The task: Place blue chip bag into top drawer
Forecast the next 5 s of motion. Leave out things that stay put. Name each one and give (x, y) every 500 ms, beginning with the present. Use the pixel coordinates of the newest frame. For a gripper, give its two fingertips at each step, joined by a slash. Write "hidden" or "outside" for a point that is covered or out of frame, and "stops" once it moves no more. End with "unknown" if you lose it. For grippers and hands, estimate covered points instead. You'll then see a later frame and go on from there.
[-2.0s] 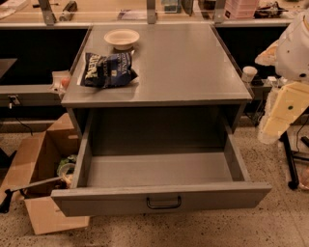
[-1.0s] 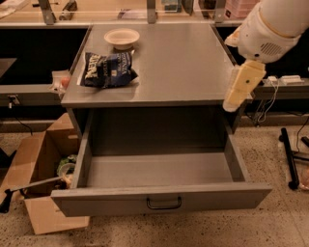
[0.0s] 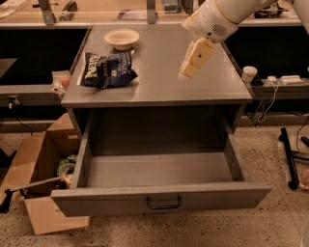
blue chip bag: (108, 70) (108, 70) (108, 70) (108, 70) (108, 70) (105, 72) (102, 73) (104, 70) (115, 60) (134, 59) (137, 63)
robot gripper with yellow fingers: (184, 79)/(182, 71) (169, 78)/(167, 70) (153, 78)/(152, 69) (139, 79)/(139, 68) (128, 80)/(130, 67) (120, 78)/(122, 62) (111, 76)/(113, 58) (111, 69)/(115, 57) (121, 58)/(124, 50) (141, 60)/(145, 52) (146, 64)/(149, 56)

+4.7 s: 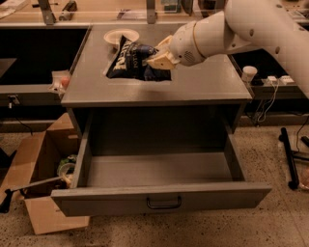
blue chip bag: (137, 62) (137, 64) (142, 75) (147, 97) (146, 110) (152, 129) (160, 147) (168, 159) (173, 155) (178, 151) (179, 149)
robot gripper with yellow fingers: (145, 62)/(149, 55) (146, 64)/(149, 57) (150, 75)/(154, 67) (154, 96)/(158, 89) (154, 108)/(157, 100) (160, 128)/(163, 121) (167, 146)/(170, 140) (173, 158)/(177, 153) (178, 155)/(182, 149) (183, 150)/(187, 145) (185, 149)/(189, 144)

